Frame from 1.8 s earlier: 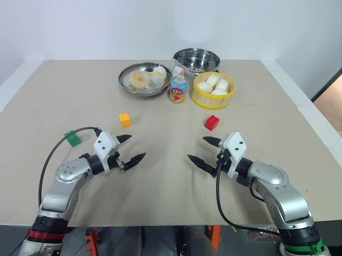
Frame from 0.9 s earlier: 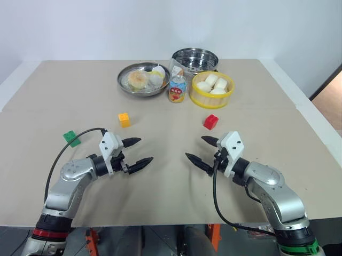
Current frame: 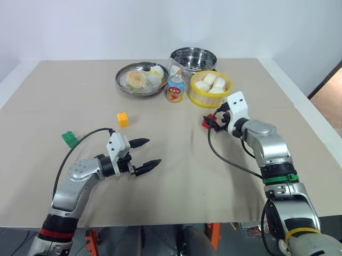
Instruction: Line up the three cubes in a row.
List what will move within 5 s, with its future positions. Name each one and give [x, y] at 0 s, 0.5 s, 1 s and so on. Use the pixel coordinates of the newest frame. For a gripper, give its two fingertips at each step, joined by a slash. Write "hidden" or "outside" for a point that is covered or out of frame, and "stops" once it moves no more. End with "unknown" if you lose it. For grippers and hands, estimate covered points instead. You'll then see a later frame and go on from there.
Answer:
red toy cube: [209, 122] [208, 120] [205, 117] [189, 137] [178, 152] [176, 154] [174, 156] stops
green toy cube: [70, 139] [68, 140] [68, 140] [67, 140] [66, 141] stops
yellow toy cube: [123, 120] [121, 120] [120, 120] [120, 120] stops
left gripper: [150, 140]/[162, 159] [151, 135]/[163, 156] [150, 132]/[163, 153] [141, 139]/[155, 159] [137, 143]/[150, 165] [138, 144]/[151, 167] [136, 145]/[150, 167] [94, 136]/[116, 147] [52, 136]/[76, 134] [44, 140]/[65, 135] [49, 141]/[70, 135]
right gripper: [215, 111]/[203, 116] [212, 113]/[202, 120] [208, 112]/[199, 120] [191, 130]/[185, 141] [178, 144]/[175, 157] [175, 146]/[173, 159] [170, 139]/[170, 159] [157, 134]/[158, 162] [150, 133]/[150, 163] [149, 131]/[150, 161] [149, 128]/[148, 157]

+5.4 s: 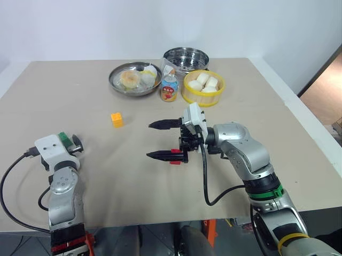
green toy cube: [64, 141] [65, 140] [92, 144] [143, 152] [150, 156] [152, 159] stops
left gripper: [52, 141]/[74, 134] [56, 139]/[70, 133] [88, 141]/[95, 142] [142, 145]/[147, 155] [151, 148]/[153, 160] [154, 147]/[155, 167] [130, 130]/[139, 149] [100, 118]/[122, 125] [89, 116]/[117, 114] [99, 120]/[122, 119] [104, 121]/[124, 120]
right gripper: [148, 126]/[146, 155] [152, 121]/[147, 147] [156, 124]/[152, 150] [162, 128]/[158, 156] [166, 129]/[160, 157] [167, 130]/[162, 158] stops

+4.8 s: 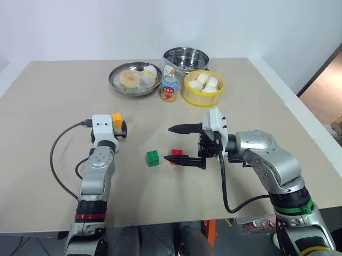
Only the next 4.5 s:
yellow toy cube: [117, 120] [117, 120] [116, 119] [116, 122] [125, 135] [125, 146] [125, 157] [125, 161] stops
left gripper: [103, 121]/[124, 120] [106, 120]/[124, 119] [111, 119]/[121, 118] [111, 121]/[121, 122] [121, 131]/[129, 139] [122, 140]/[128, 150] [123, 150]/[128, 162] [123, 152]/[127, 167] [124, 150]/[127, 168] [125, 147]/[128, 170]

